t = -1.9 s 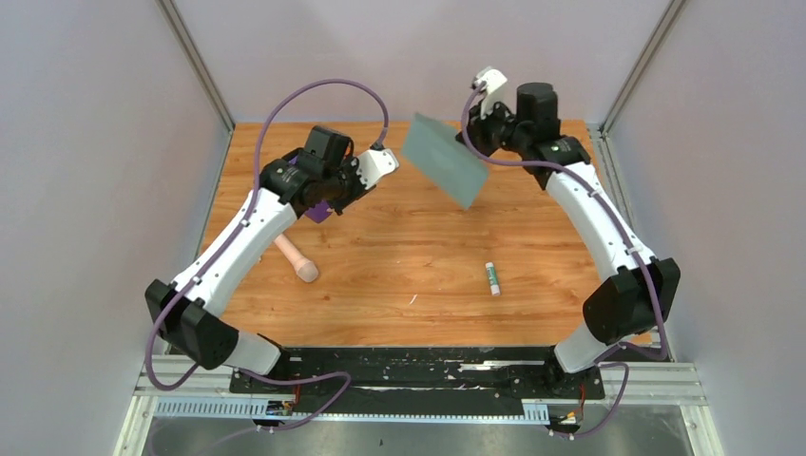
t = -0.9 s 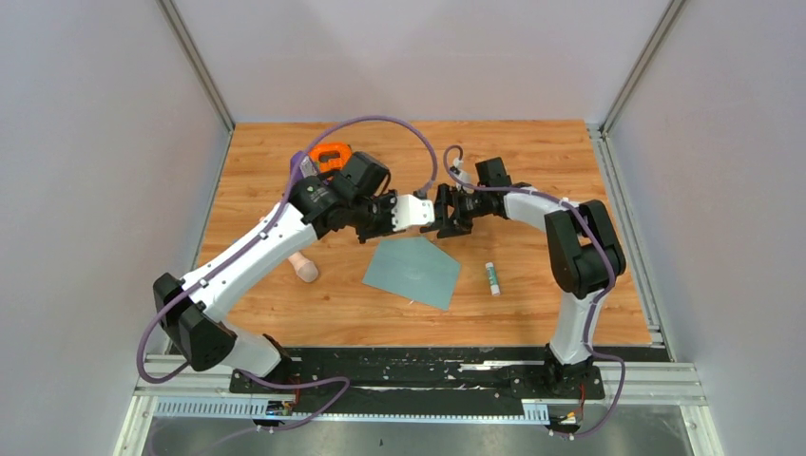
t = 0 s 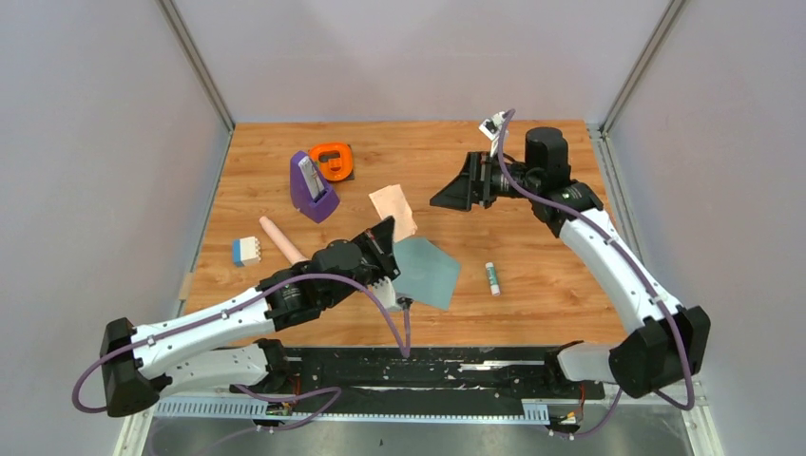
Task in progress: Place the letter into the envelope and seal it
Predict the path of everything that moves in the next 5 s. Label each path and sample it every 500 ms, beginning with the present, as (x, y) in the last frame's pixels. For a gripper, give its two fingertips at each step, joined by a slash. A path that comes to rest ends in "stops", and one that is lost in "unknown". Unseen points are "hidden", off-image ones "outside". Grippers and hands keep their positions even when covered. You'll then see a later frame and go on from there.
grey-green envelope: (413, 271) (413, 271) (413, 271) (413, 271) (413, 271) (413, 271) (413, 271) (413, 271) (413, 271) (413, 273) (411, 288)
folded beige letter: (393, 212) (435, 207) (431, 207) (428, 208) (426, 209) (426, 208) (429, 208) (439, 203) (435, 225) (436, 240) (431, 258)
robot's left gripper: (392, 219)/(392, 219) (434, 213)/(434, 213) (429, 214)/(429, 214) (424, 216)/(424, 216) (421, 215)/(421, 215) (423, 217)/(423, 217) (422, 217)/(422, 217) (404, 184)/(382, 210) (364, 233)/(360, 270) (383, 255)/(379, 285) (391, 268)/(378, 297)
robot's right gripper: (430, 200)/(446, 196) (431, 213)/(439, 202) (435, 216)/(437, 212) (448, 222)/(449, 221) (463, 222)/(467, 215) (444, 210)/(446, 197) (433, 204)/(432, 204) (444, 201)/(444, 200) (439, 222)/(440, 221) (438, 235)/(438, 235) (437, 260)/(437, 260)

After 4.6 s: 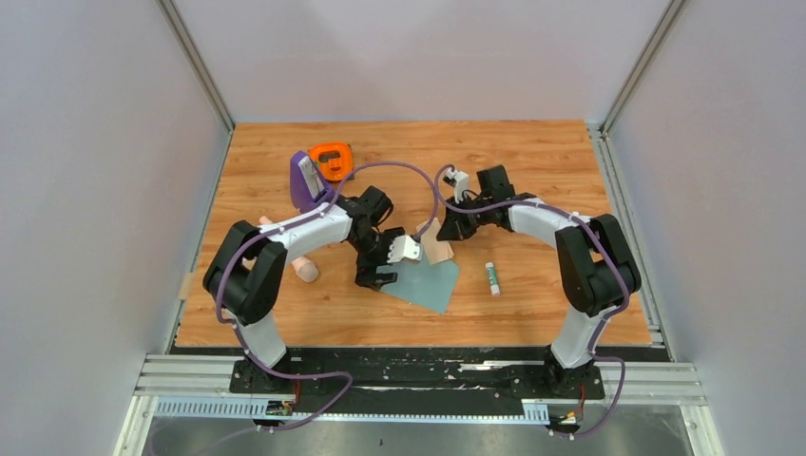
grey-green envelope: (413, 273) (411, 290) (412, 293) (411, 295) (410, 298) (408, 301) (406, 301) (407, 304) (413, 307) (425, 283) (413, 273)
folded beige letter: (436, 242) (431, 261) (427, 263) (427, 270) (427, 276) (428, 262) (427, 262) (426, 265) (431, 266) (429, 259) (420, 259)
robot's left gripper: (384, 260)/(379, 289) (392, 268)/(378, 297) (395, 270)/(378, 298) (394, 273)/(377, 300) (390, 284)/(378, 302) (389, 265)/(382, 292) (391, 253)/(392, 277) (393, 264)/(393, 275) (395, 275)/(395, 275) (398, 263)/(398, 263) (393, 264)/(393, 264)
robot's right gripper: (438, 238)/(438, 237) (435, 262)/(436, 262) (429, 257)/(429, 257) (428, 267)/(429, 266) (429, 275)/(430, 275) (430, 259)/(431, 259) (429, 260)/(430, 259) (430, 261)/(430, 261) (433, 263)/(433, 263) (436, 259)/(436, 258) (426, 257)/(426, 255)

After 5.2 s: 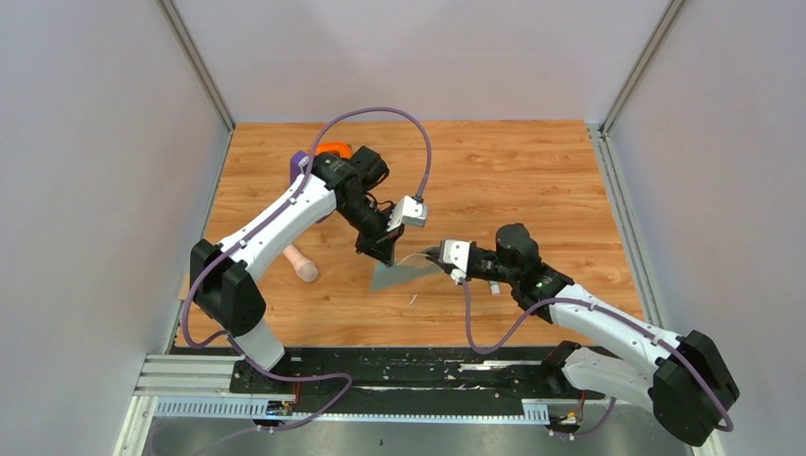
grey-green envelope: (408, 270) (411, 268) (410, 264) (408, 258) (406, 253) (409, 249) hidden (419, 243) (417, 247) stops
robot's left gripper: (392, 266)/(392, 266) (392, 262)/(392, 262) (389, 262)/(389, 262) (385, 258)/(385, 258) (382, 256)/(382, 256) (385, 256)/(385, 256) (392, 247)/(392, 247) (398, 254)/(398, 254) (393, 247)/(393, 247) (385, 246)/(385, 246) (385, 245)/(385, 245)
robot's right gripper: (426, 256)/(426, 255) (432, 244)/(433, 243) (434, 248)/(435, 247) (434, 248)/(434, 247) (426, 244)/(426, 243) (418, 246)/(418, 245) (408, 252)/(408, 251) (413, 262)/(412, 255) (412, 270)/(411, 256) (416, 273)/(418, 252) (410, 259)/(420, 226)

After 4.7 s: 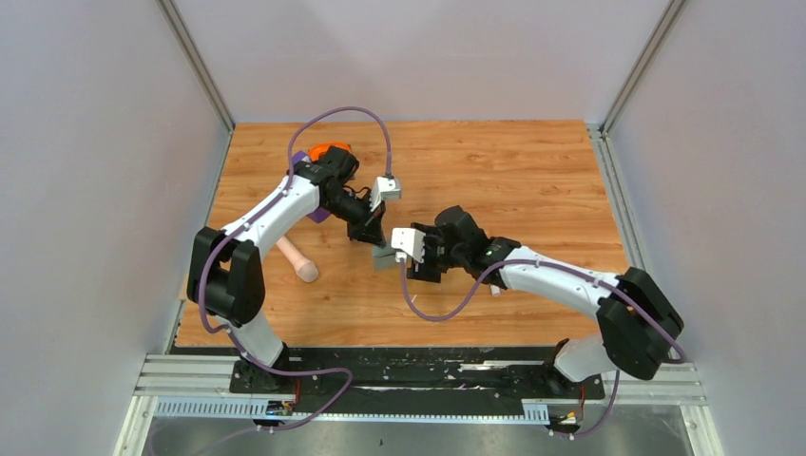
grey-green envelope: (414, 249) (414, 248) (411, 248) (411, 241) (400, 259) (410, 266) (414, 270) stops
green and white glue stick: (492, 278) (492, 278) (492, 278) (492, 278) (492, 278) (492, 278) (492, 278) (492, 282) (484, 281) (427, 246) (382, 241)
small white glue cap: (495, 291) (495, 291) (495, 291) (495, 291) (495, 291) (495, 291) (495, 291) (495, 294) (486, 293) (433, 260) (391, 255)
robot's left gripper: (384, 245)/(384, 245) (386, 247)/(386, 247) (385, 248)/(385, 248) (383, 242)/(383, 243) (370, 184)/(378, 209) (366, 196)/(377, 219) (365, 201)/(376, 224) (364, 201)/(374, 225) (363, 202)/(373, 225) (339, 208)/(341, 241) (339, 211)/(326, 244)
robot's right gripper: (413, 271)/(416, 244) (423, 240)/(440, 211) (433, 244)/(448, 219) (424, 244)/(424, 243) (411, 240)/(412, 240) (425, 246)/(435, 246) (460, 257)/(487, 255) (470, 270)/(497, 268) (482, 284)/(486, 284) (427, 233)/(432, 231) (379, 244)/(381, 240)

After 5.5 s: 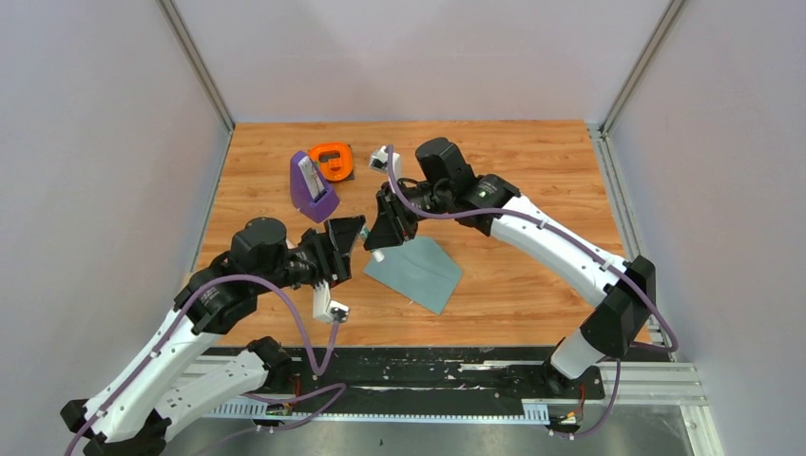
green and white glue stick: (371, 243) (366, 242) (362, 240) (368, 244) (371, 262) (371, 266) (371, 263) (356, 259) stops
small white glue cap: (379, 256) (374, 255) (370, 252) hidden (380, 268) (383, 264) (384, 259) (424, 230) hidden (490, 246) (490, 246)
robot's left gripper: (365, 219)/(351, 230) (364, 221)/(351, 230) (360, 224)/(355, 227) (344, 228)/(344, 228) (354, 270)/(354, 270) (360, 273)/(360, 274) (362, 267)/(362, 267) (335, 266)/(335, 266) stops
robot's right gripper: (367, 244)/(369, 241) (361, 242)/(362, 238) (355, 241)/(357, 238) (374, 243)/(387, 218) (381, 247)/(393, 217) (381, 268)/(386, 239) (378, 262)/(378, 255) (426, 224)/(429, 219) (484, 244)/(491, 244) (479, 249)/(498, 248) (452, 236)/(483, 225)

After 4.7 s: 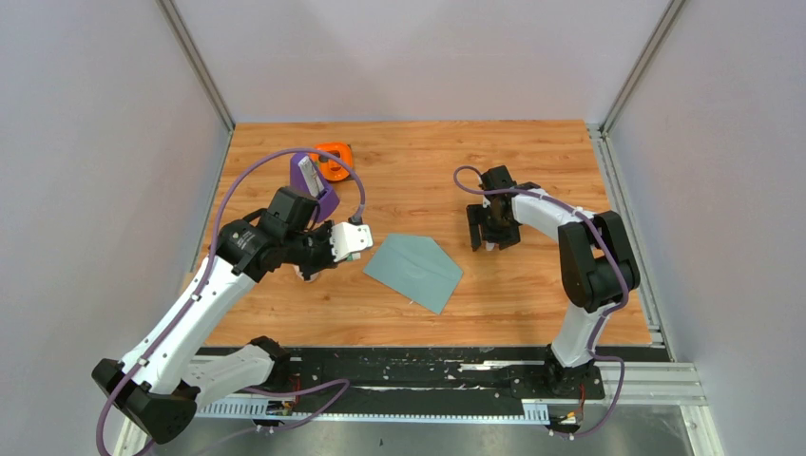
green and white glue stick: (349, 257) (352, 257) (356, 262) (360, 262) (361, 261) (364, 258) (363, 260) (360, 262) (359, 234) (354, 222) (358, 211)
robot's left gripper: (335, 262)/(335, 262) (338, 263)/(338, 263) (346, 268)/(346, 269) (349, 267)/(349, 268) (349, 265)/(349, 265) (347, 247)/(347, 272) (347, 252)/(345, 283) (348, 266)/(348, 267) (340, 237)/(340, 237) (342, 214)/(342, 214) (347, 209)/(340, 216)
robot's right gripper: (476, 249)/(500, 247) (419, 237)/(442, 209) (376, 278)/(379, 235) (358, 268)/(359, 239) (357, 264)/(357, 252) (359, 262)/(359, 253) (367, 265)/(367, 255) (365, 266)/(365, 256) (358, 237)/(360, 230) (358, 225)/(359, 222) (361, 219)/(362, 217)

